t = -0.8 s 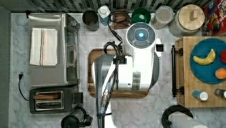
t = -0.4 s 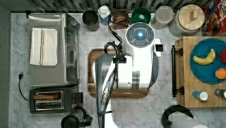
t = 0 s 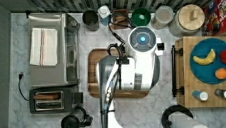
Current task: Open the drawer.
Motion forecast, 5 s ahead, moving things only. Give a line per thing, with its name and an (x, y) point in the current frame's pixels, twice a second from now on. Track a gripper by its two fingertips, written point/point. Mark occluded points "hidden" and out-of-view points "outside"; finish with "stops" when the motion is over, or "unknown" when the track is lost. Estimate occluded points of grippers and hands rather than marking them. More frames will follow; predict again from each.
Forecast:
wooden drawer with black handle: (198, 72) (198, 72) (198, 72) (198, 72) (198, 72) (198, 72) (198, 72) (198, 72) (198, 72) (195, 72) (184, 72)
gripper: (142, 61)/(128, 50) (150, 66)/(133, 61) (165, 74)/(149, 70) (182, 75)/(165, 72) (186, 71)/(169, 70) (185, 64)/(168, 64) (178, 68)/(163, 68) (177, 71)/(163, 72) (177, 70)/(162, 69) (176, 70)/(162, 67) (161, 66)/(148, 63)

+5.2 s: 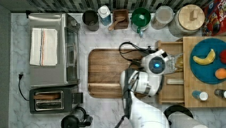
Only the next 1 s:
wooden drawer with black handle: (176, 72) (168, 72) (163, 72)
gripper: (152, 64)/(138, 61) (138, 64)/(124, 63) (139, 65)/(125, 64)

